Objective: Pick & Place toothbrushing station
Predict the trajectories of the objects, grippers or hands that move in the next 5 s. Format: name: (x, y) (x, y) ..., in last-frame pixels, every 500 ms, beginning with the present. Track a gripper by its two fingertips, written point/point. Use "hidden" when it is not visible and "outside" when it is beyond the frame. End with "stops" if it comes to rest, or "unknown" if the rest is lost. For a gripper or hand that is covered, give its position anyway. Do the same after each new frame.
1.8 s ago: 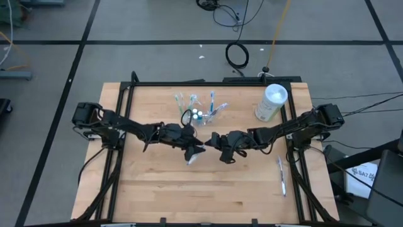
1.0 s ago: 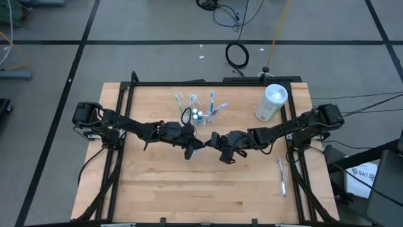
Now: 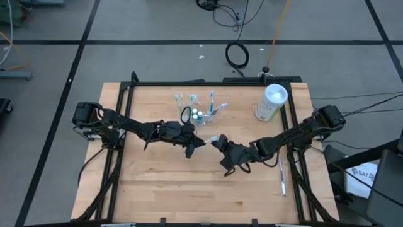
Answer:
light blue and white toothbrush: (203, 144) (197, 125) (192, 105) (184, 103) (188, 105) (188, 108) (185, 111) (184, 112) (184, 113) (188, 115) (188, 115)
robot's left gripper: (205, 144)/(205, 144) (205, 137)/(205, 138) (195, 102)/(196, 103) (182, 95)/(182, 95) (191, 101)/(191, 102) (191, 104)/(191, 105) (185, 110)/(186, 110) (182, 109)/(184, 110) (180, 109)/(187, 113) (174, 109)/(183, 113) (173, 110)/(182, 115)
robot's right gripper: (213, 144)/(212, 143) (217, 143)/(217, 142) (219, 144)/(219, 142) (219, 143)/(218, 142) (215, 142)/(215, 141) (215, 142)/(215, 140) (215, 142)/(215, 140) (215, 142)/(215, 140) (215, 137)/(214, 135) (213, 140)/(213, 137) (219, 146)/(220, 142)

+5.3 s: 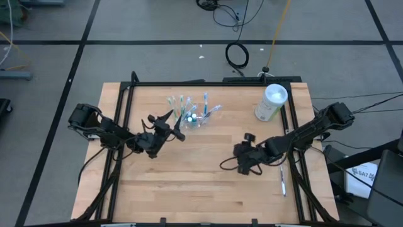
white and lavender toothbrush: (282, 177) (282, 177) (282, 177) (282, 177) (282, 177) (272, 174) (241, 156) (229, 128) (211, 115) (206, 115) (207, 114)
robot's left gripper: (174, 110)/(182, 116) (174, 111)/(182, 116) (174, 111)/(182, 116) (174, 110)/(182, 115) (174, 110)/(182, 115) (174, 109)/(182, 114) (178, 110)/(185, 116) (177, 111)/(185, 118) (178, 116)/(182, 126) (171, 115)/(173, 126) (171, 112)/(174, 122)
robot's right gripper: (234, 156)/(235, 149) (265, 169)/(270, 165) (277, 171)/(283, 168) (279, 170)/(285, 167) (280, 170)/(283, 169) (275, 170)/(275, 170) (239, 152)/(239, 151) (224, 118)/(224, 118) (208, 108)/(208, 107) (204, 107)/(204, 107) (205, 111)/(205, 110)

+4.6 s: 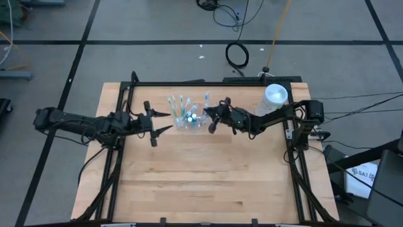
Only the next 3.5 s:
robot's left gripper: (171, 115)/(173, 125) (171, 112)/(174, 122) (170, 112)/(173, 122) (166, 113)/(168, 123) (155, 119)/(155, 130) (155, 123)/(155, 134) (158, 126)/(157, 136) (158, 127)/(158, 137)
robot's right gripper: (204, 108)/(204, 107) (204, 112)/(205, 110) (210, 116)/(213, 112) (226, 124)/(227, 119) (248, 138)/(248, 133) (260, 141)/(259, 136) (259, 146)/(257, 141) (257, 147)/(255, 142)

